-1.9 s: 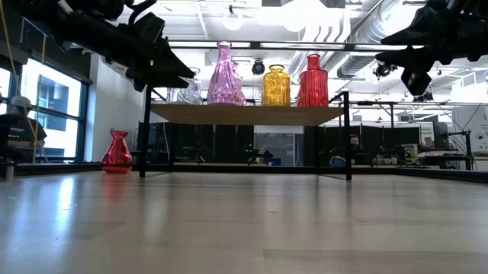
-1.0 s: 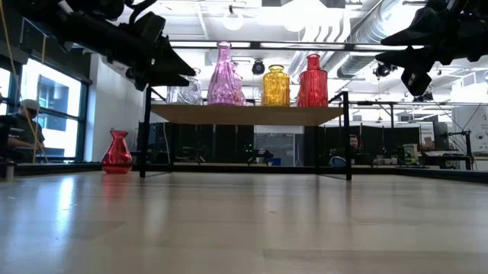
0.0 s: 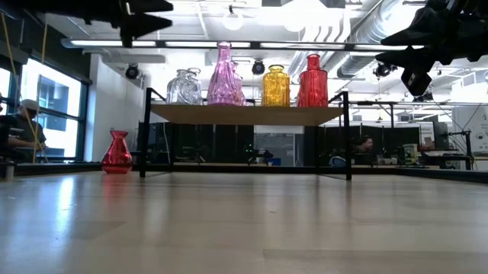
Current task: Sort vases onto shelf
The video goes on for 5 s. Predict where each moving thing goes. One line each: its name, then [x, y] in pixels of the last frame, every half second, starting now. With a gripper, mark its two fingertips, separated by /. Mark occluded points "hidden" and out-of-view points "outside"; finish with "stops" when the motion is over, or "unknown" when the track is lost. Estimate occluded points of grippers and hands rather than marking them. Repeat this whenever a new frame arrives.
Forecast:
red bulbous glass vase: [117, 153] [117, 153] [117, 153] [117, 153] [117, 153] [121, 153] [124, 154] [113, 148] [100, 119] [119, 70] [153, 23]
robot's left gripper: [174, 23]/[174, 8] [130, 36]/[136, 31] [104, 65]/[111, 65] [112, 100]/[119, 100] [117, 122]/[124, 122] [121, 135]/[128, 136] [122, 137]/[124, 137] [115, 131]/[115, 131] [91, 105]/[91, 105] [106, 50]/[106, 50] [138, 10]/[138, 10]

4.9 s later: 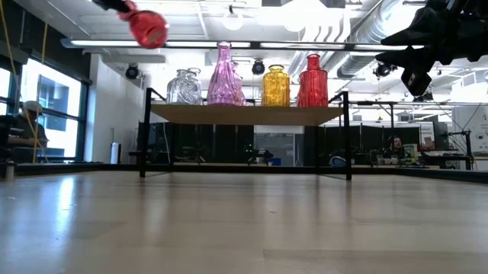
red bulbous glass vase: [145, 25] [188, 14] [217, 10] [242, 13] [259, 14] hidden hidden hidden hidden hidden hidden
robot's left gripper: [130, 14]/[130, 13] [169, 0]/outside outside outside outside outside outside outside outside outside outside
robot's right gripper: [379, 46]/[375, 57] [379, 46]/[375, 57] [379, 45]/[376, 58] [378, 46]/[375, 58] [381, 43]/[376, 64] [371, 51]/[370, 72] [369, 55]/[370, 76] [384, 44]/[384, 79] [386, 56]/[388, 100] [368, 68]/[380, 106] [365, 36]/[369, 76]

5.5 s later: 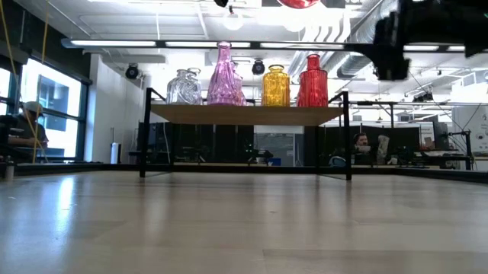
red bulbous glass vase: [295, 0] [287, 0] [285, 0] [283, 1] [283, 0] [281, 0] [278, 1] [279, 2] [297, 5] [324, 5] [338, 27]
robot's right gripper: outside/[344, 44] outside/[302, 21] outside/[265, 8] outside/[251, 16] outside/[249, 10] outside outside outside outside/[264, 3] outside outside

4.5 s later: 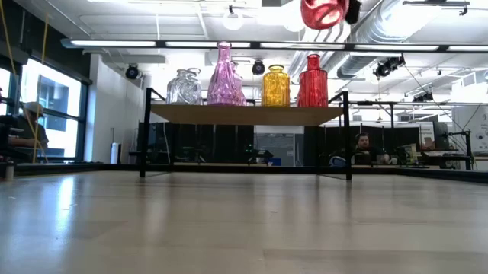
red bulbous glass vase: [324, 5] [338, 27] [353, 49] [353, 60] [344, 63] [335, 66] [329, 71] [325, 75] [319, 72] [325, 72] [329, 73]
robot's left gripper: outside outside outside outside outside [233, 1]/outside stops
robot's right gripper: outside outside [348, 25]/[350, 33] [323, 41]/[324, 46] [320, 49]/[322, 54] [324, 49]/[326, 55] [313, 57]/[315, 62] [311, 60]/[316, 64] [307, 58]/[312, 62] [318, 50]/[326, 54] [313, 60]/[322, 64]

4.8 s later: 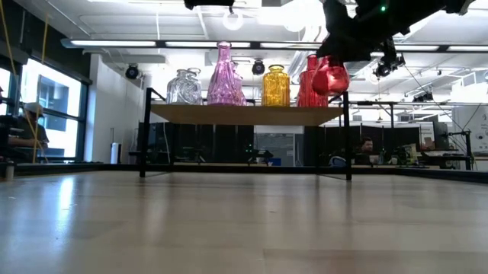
red bulbous glass vase: [330, 72] [327, 76] [325, 81] [322, 83] [320, 85] [318, 85] stops
robot's right gripper: [316, 54]/[325, 58] [316, 61]/[325, 64] [312, 66]/[321, 70] [310, 71]/[319, 74] [308, 70]/[317, 74] [308, 71]/[317, 75] [305, 70]/[314, 74] [304, 73]/[312, 76] stops

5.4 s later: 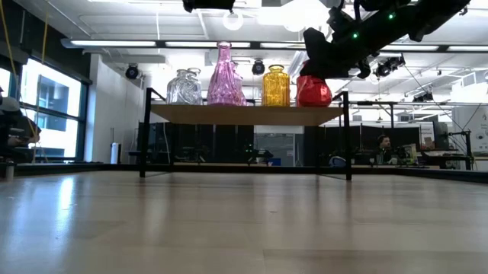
robot's right gripper: [300, 74]/[308, 77] [301, 75]/[310, 78] [300, 76]/[312, 79] [300, 72]/[314, 76] [305, 63]/[318, 68] [319, 48]/[332, 53] [335, 61]/[349, 67] [325, 72]/[340, 77] [322, 71]/[337, 76] [344, 47]/[354, 57] [366, 33]/[364, 52]

